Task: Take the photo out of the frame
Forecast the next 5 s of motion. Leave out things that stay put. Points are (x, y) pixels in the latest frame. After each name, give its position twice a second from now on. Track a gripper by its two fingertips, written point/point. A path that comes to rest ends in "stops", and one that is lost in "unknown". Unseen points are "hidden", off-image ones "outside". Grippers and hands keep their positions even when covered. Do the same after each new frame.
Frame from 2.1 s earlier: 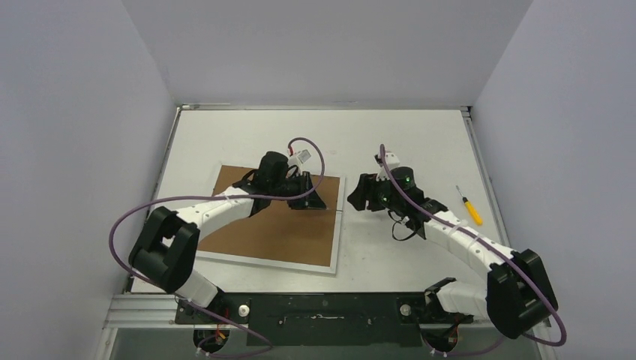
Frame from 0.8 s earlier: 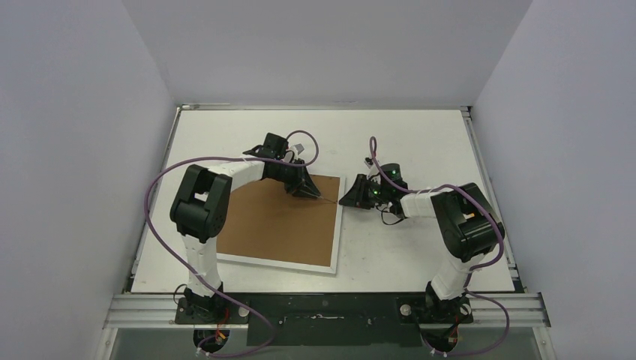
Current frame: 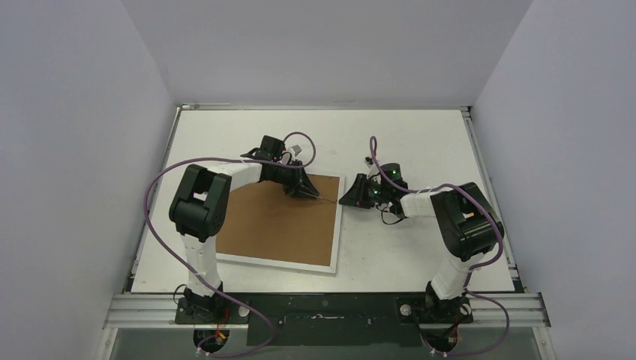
thin clear-handled screwdriver: (317, 197) (316, 199) (315, 200) (315, 196) (315, 196) (315, 195) (316, 194) (320, 191) (340, 201) (347, 210) (350, 217)
robot's left gripper: (316, 197)/(318, 195) (315, 197)/(317, 195) (314, 201)/(315, 199) (314, 195)/(316, 193) (314, 195)/(316, 193) (314, 195)/(316, 193) (316, 194)/(318, 192) (323, 193)/(325, 191) (341, 206)/(345, 205) (355, 198)/(358, 196) (354, 212)/(357, 212)
robot's right gripper: (339, 201)/(343, 202) (339, 201)/(342, 202) (335, 201)/(342, 202) (337, 201)/(342, 202) (336, 201)/(342, 202) (337, 201)/(341, 202) (338, 201)/(340, 201) (339, 199)/(342, 200) (342, 193)/(346, 194) (342, 195)/(346, 195) (374, 186)/(390, 190)

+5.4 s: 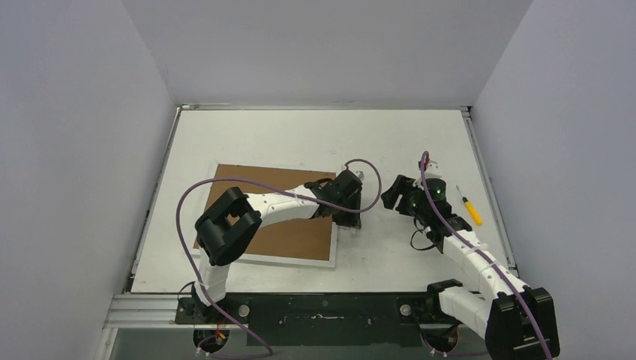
white picture frame with brown backing: (271, 213) (271, 213) (271, 213) (271, 213) (271, 213) (276, 213) (285, 212) (286, 211) (284, 209) (282, 206) (277, 201)
thin clear-handled screwdriver: (353, 223) (367, 220) (382, 216) stops
robot's left gripper: (356, 225)/(359, 226) (335, 211)/(360, 216) (292, 216)/(318, 221) (255, 219)/(285, 216) (244, 223)/(271, 215) (252, 223)/(278, 217) (291, 224)/(315, 244) (306, 223)/(324, 250) (323, 238)/(336, 267) (329, 237)/(340, 264) (333, 245)/(334, 247)
robot's right gripper: (383, 195)/(401, 199) (379, 208)/(398, 212) (372, 223)/(394, 225) (365, 209)/(390, 211) (330, 205)/(350, 205) (333, 205)/(338, 205) (349, 201)/(354, 202) (349, 199)/(355, 200) (348, 198)/(353, 199) (347, 198)/(352, 199) (342, 190)/(347, 191)

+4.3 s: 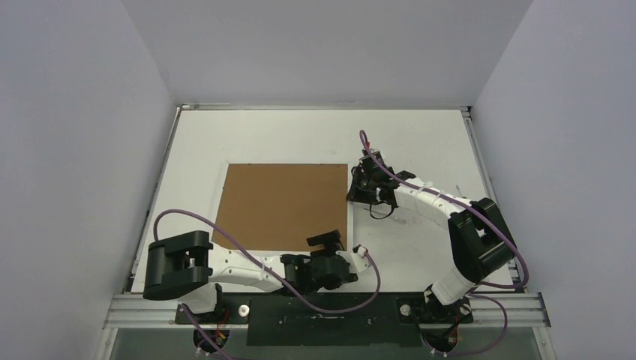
white picture frame with brown backing: (283, 208) (279, 203) (275, 199) stops
robot's left gripper: (326, 236)/(337, 264) (333, 241)/(339, 257) (332, 238)/(332, 239) (307, 212)/(328, 229) (278, 206)/(307, 218) (275, 214)/(304, 227) (284, 217)/(310, 234) (312, 230)/(325, 258) (324, 232)/(333, 260) (328, 226)/(333, 240) (332, 227)/(334, 233)
robot's right gripper: (348, 198)/(353, 199) (345, 194)/(348, 194) (338, 183)/(358, 187) (339, 192)/(360, 194) (336, 190)/(362, 193) (334, 196)/(343, 197) (337, 197)/(342, 197) (338, 201)/(344, 201) (338, 198)/(344, 198) (338, 196)/(343, 197) (330, 180)/(356, 184)

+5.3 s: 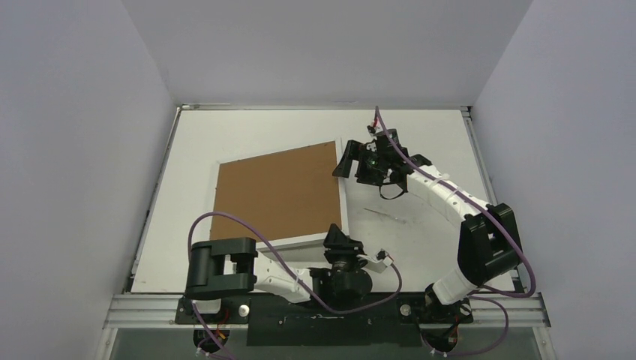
white picture frame with brown backing: (279, 196) (285, 195) (287, 196) (286, 196) (288, 194) (301, 193) (311, 191) (317, 192) stops
robot's left gripper: (335, 224)/(338, 230) (340, 222)/(344, 227) (333, 215)/(347, 228) (328, 221)/(331, 225) (323, 219)/(327, 222) (332, 217)/(338, 221) (338, 214)/(346, 218) (347, 214)/(354, 218) (330, 217)/(358, 231) (311, 227)/(343, 250) (293, 241)/(322, 261)
robot's right gripper: (333, 174)/(357, 180) (333, 176)/(339, 180) (338, 177)/(344, 181) (338, 177)/(345, 181) (344, 156)/(363, 166) (366, 142)/(385, 152) (362, 134)/(383, 142) (356, 153)/(364, 156) stops

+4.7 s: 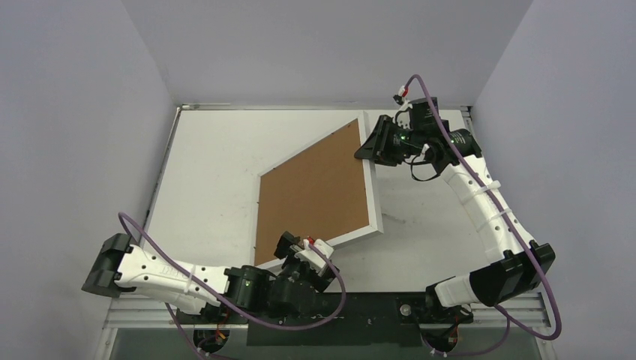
white picture frame with brown backing: (316, 192) (316, 192) (315, 191) (311, 189) (288, 175) (276, 163) (288, 165) (293, 168) (299, 170) (301, 169) (306, 169)
robot's left gripper: (301, 237)/(330, 259) (302, 240)/(332, 254) (307, 237)/(313, 240) (303, 234)/(311, 237) (275, 225)/(286, 228) (266, 225)/(276, 228) (282, 222)/(292, 224) (283, 216)/(294, 217) (289, 216)/(300, 218) (292, 217)/(303, 218) (297, 214)/(308, 216)
robot's right gripper: (356, 155)/(364, 158) (354, 155)/(362, 159) (355, 154)/(362, 157) (365, 141)/(388, 152) (385, 130)/(411, 140) (380, 143)/(404, 152) (378, 143)/(400, 152) (372, 151)/(392, 159) (350, 128)/(368, 132) (328, 132)/(349, 135) (337, 139)/(345, 142)

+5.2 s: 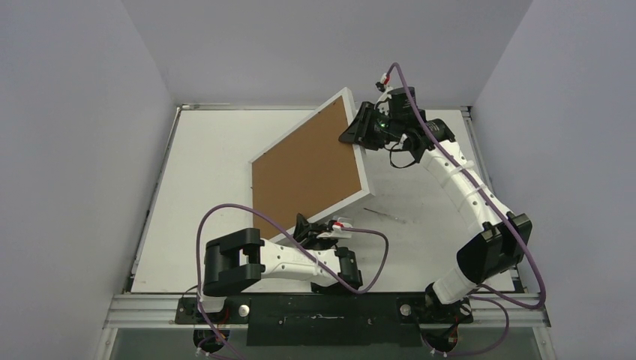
white picture frame with brown backing: (309, 169) (310, 169) (323, 176) (330, 179) (336, 172) (335, 150) (344, 139) (347, 138) (348, 138) stops
robot's left gripper: (300, 214)/(311, 215) (300, 214)/(311, 215) (311, 220)/(328, 222) (315, 223)/(349, 233) (311, 224)/(338, 233) (286, 203)/(322, 200) (254, 158)/(285, 136) (263, 144)/(293, 122) (237, 125)/(254, 101) (284, 119)/(303, 113) (305, 154)/(319, 169)
robot's right gripper: (342, 139)/(349, 142) (343, 139)/(350, 142) (351, 141)/(359, 144) (363, 146)/(371, 149) (369, 141)/(377, 145) (376, 128)/(384, 134) (381, 130)/(389, 135) stops

